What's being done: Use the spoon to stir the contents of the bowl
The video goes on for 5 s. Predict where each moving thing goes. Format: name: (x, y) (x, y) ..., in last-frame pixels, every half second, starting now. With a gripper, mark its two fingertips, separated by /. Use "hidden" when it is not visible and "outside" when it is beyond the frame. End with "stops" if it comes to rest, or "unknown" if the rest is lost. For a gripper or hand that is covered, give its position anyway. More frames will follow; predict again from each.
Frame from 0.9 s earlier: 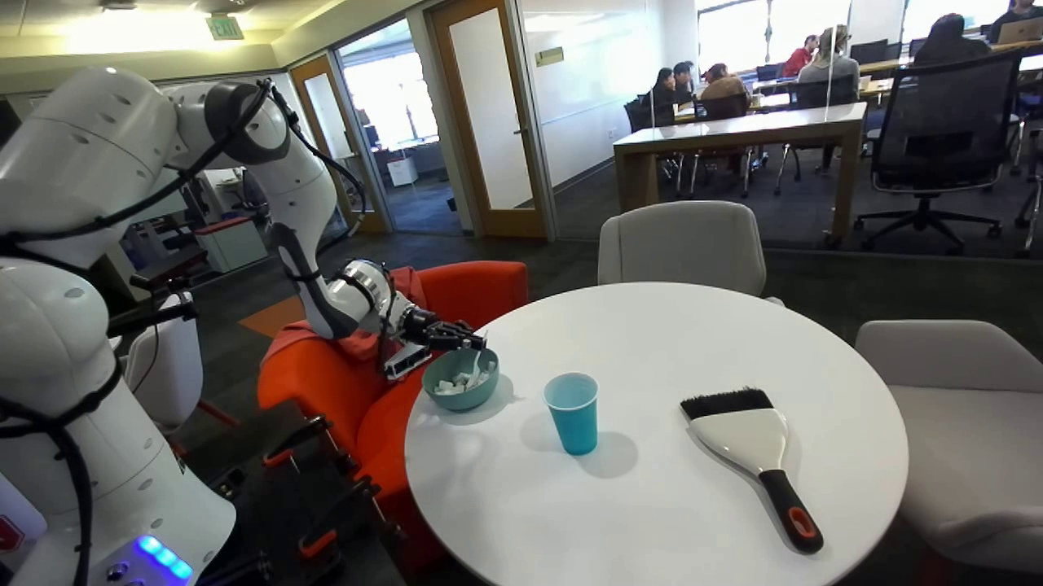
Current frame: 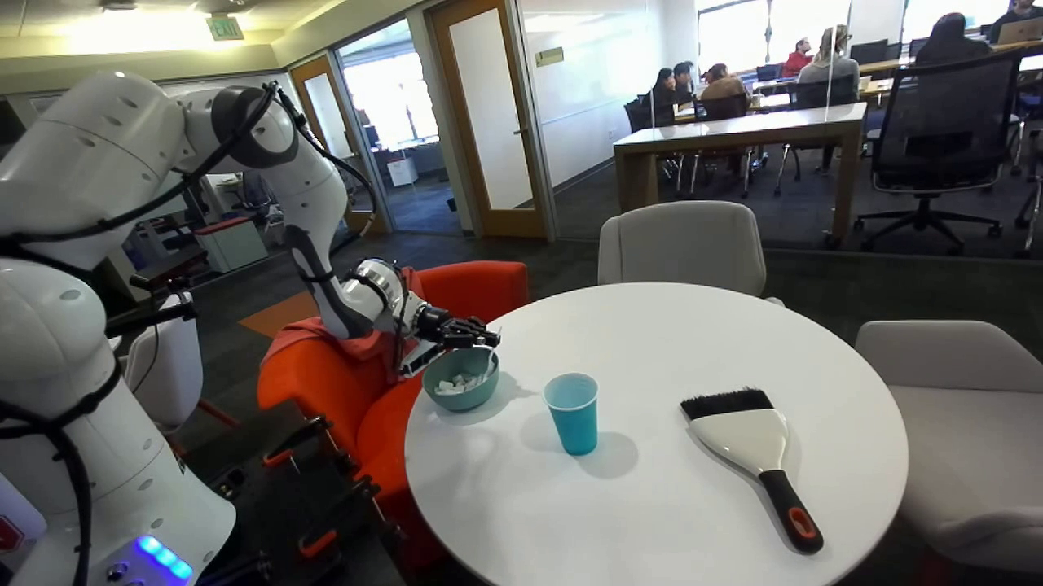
white plastic spoon: (491, 356) (486, 359) (482, 362) (479, 363) (480, 355) (480, 339) (476, 310) (490, 304) (518, 306) (539, 325) (552, 344)
gripper: (497, 343)/(499, 341) (498, 350)/(499, 348) (493, 352)/(495, 350) (489, 357)/(491, 355) (490, 349)/(492, 348) (487, 329)/(489, 327) (480, 297)/(482, 295) (487, 297)/(490, 295) (532, 291)/(535, 288) (537, 316)/(540, 313) (552, 334)/(556, 332)

